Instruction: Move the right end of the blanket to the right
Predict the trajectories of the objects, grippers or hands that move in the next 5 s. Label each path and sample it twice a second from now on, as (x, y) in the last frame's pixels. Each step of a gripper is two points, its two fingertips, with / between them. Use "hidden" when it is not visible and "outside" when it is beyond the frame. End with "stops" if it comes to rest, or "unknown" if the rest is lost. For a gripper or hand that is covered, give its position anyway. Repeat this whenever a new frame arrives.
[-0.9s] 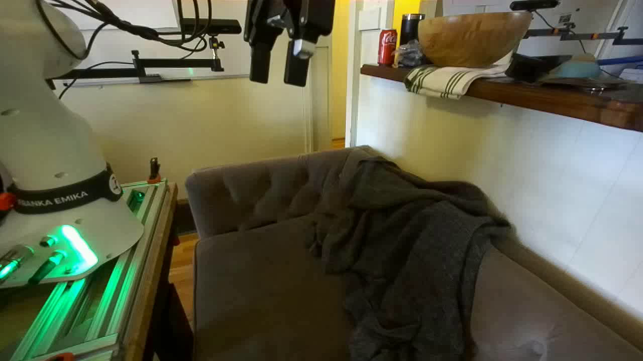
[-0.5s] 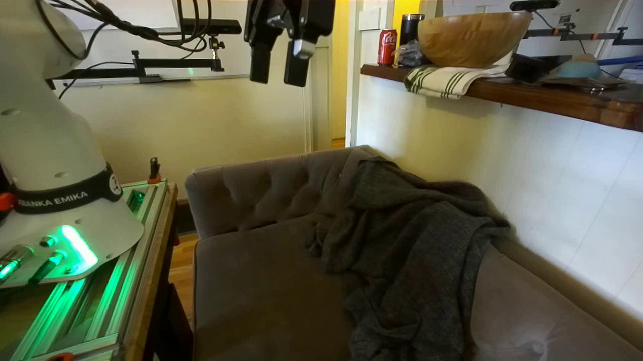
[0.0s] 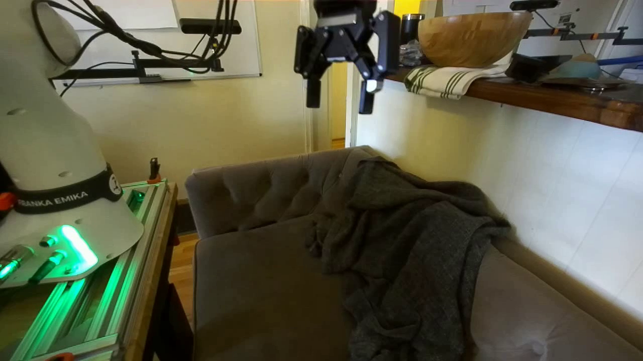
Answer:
gripper: (370, 116)/(321, 110) (425, 192)/(367, 177) (429, 265)/(375, 242) (424, 255)/(375, 232) (440, 301)/(399, 268) (434, 317)/(401, 286) (438, 320)/(405, 290) (459, 342)/(423, 312) outside/(435, 333) outside/(430, 343) outside/(436, 353)

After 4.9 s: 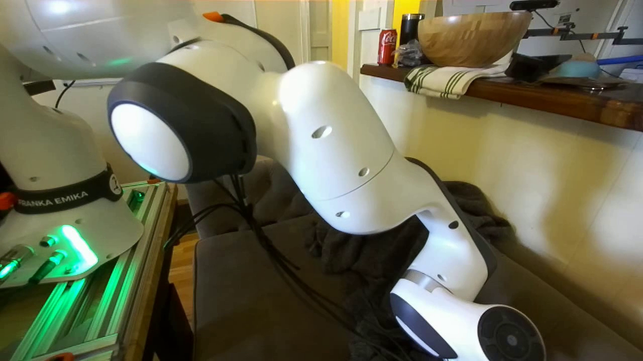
dark grey blanket: (407, 257) (407, 257) (418, 257) (429, 257) (441, 258) (448, 258) (471, 262) (486, 273) (481, 282) (469, 284) (469, 284)
gripper: outside/(434, 350) outside/(438, 360) outside (530, 329)/(528, 328) (592, 220)/(590, 220) (596, 218)/(593, 217) outside outside outside outside outside

